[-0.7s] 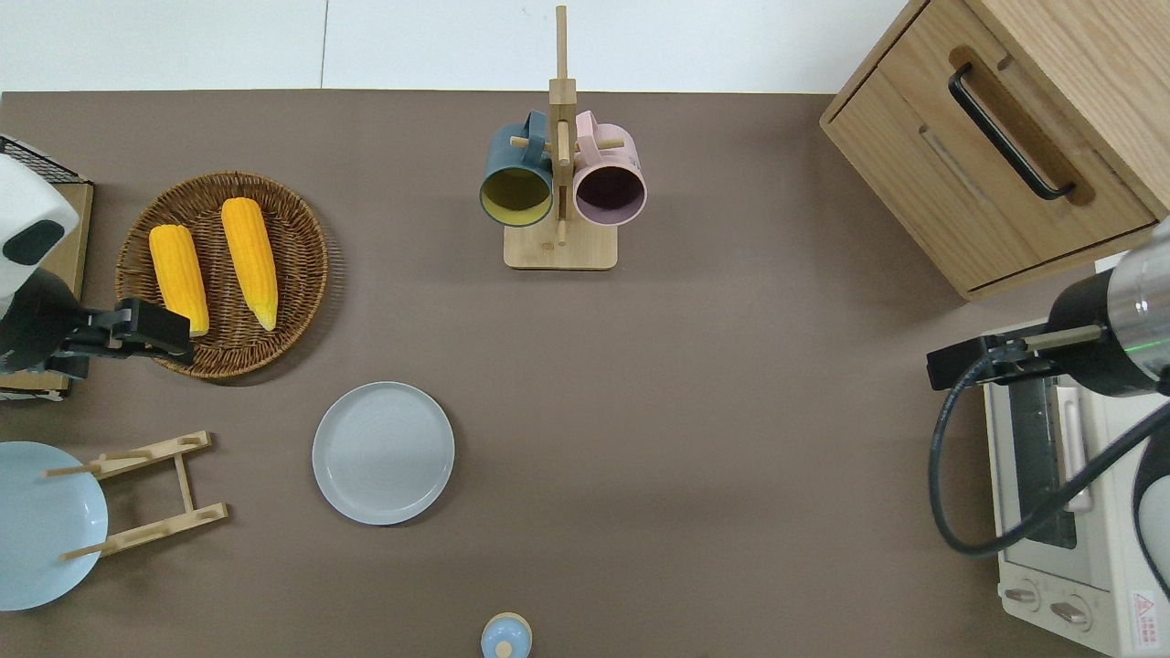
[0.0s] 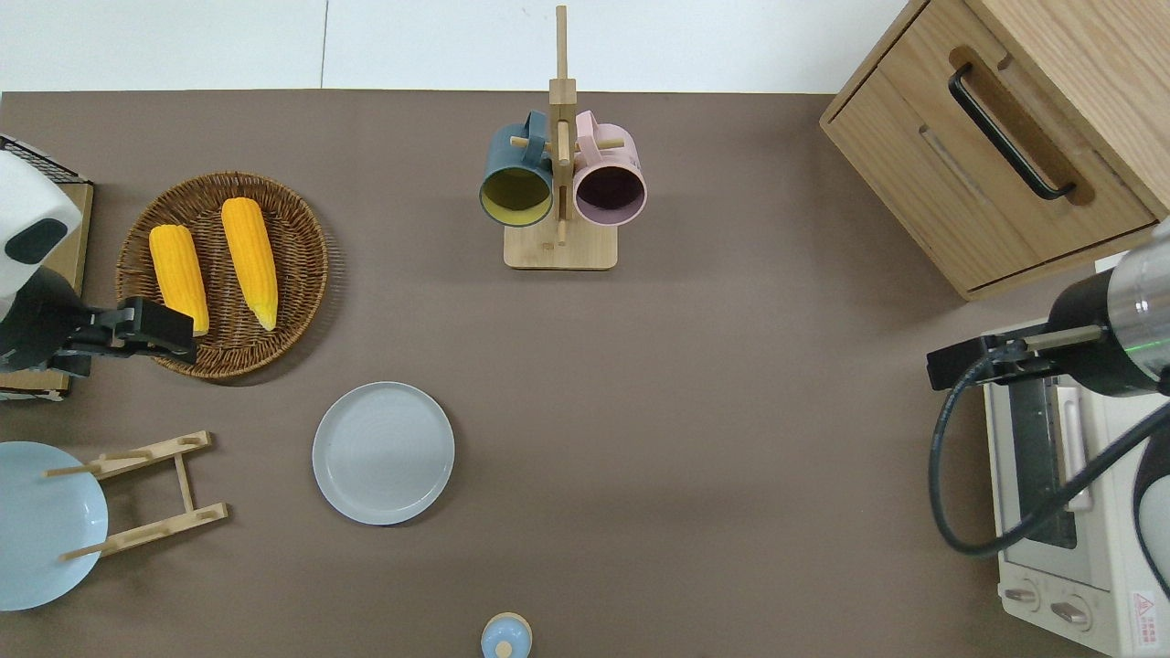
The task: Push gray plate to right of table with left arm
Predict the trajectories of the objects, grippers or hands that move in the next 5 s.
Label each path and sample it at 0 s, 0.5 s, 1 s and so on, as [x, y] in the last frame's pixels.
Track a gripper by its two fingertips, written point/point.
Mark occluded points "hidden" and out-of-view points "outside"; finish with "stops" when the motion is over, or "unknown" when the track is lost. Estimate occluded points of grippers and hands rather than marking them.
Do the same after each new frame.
gray plate: [384, 453] [384, 453] [384, 453] [384, 453] [384, 453] [384, 453] [381, 453] [388, 451] [444, 437] [501, 423] [582, 417]
left gripper: [194, 320]/[194, 358] [206, 348]/[205, 387] [242, 384]/[241, 418] [310, 427]/[310, 451] [351, 448]/[351, 466] [361, 448]/[361, 464] [347, 444]/[347, 462] [348, 443]/[348, 462] [409, 430]/[411, 449] [469, 418]/[475, 436] [556, 412]/[563, 430]

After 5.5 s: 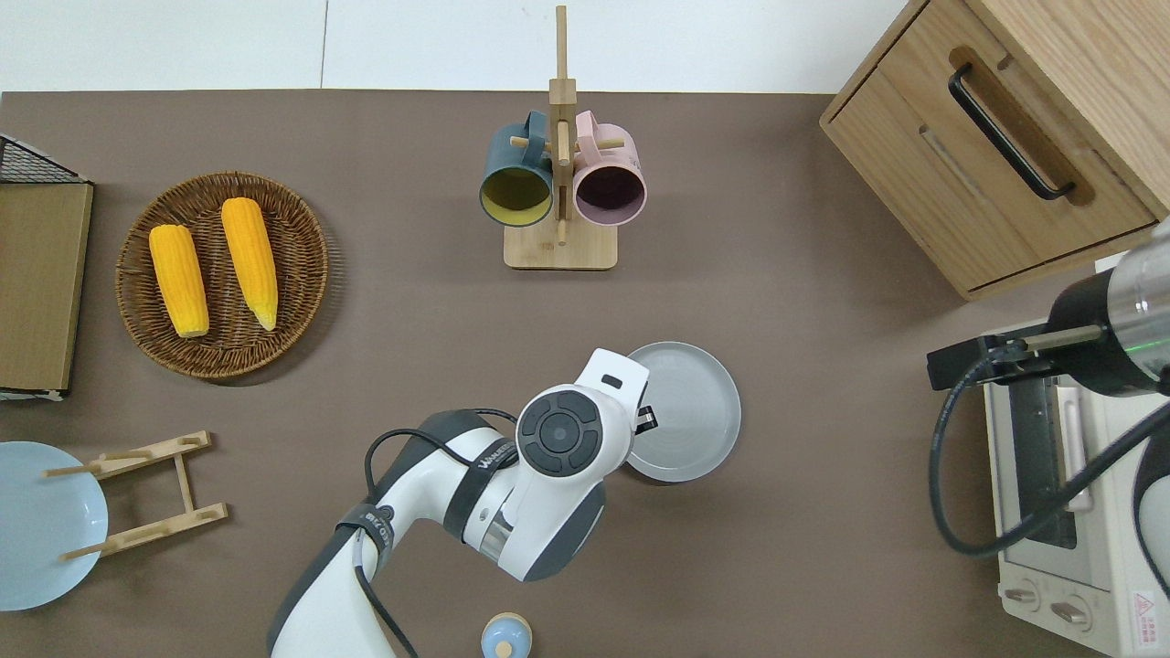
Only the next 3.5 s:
gray plate: [671, 411] [684, 413] [697, 416] stops
left gripper: [651, 408]/[658, 424] [662, 405]/[669, 423] [674, 403]/[680, 421] [640, 387]/[646, 408] [522, 366]/[526, 393] [385, 361]/[384, 391] [274, 363]/[271, 394] [204, 352]/[203, 382]

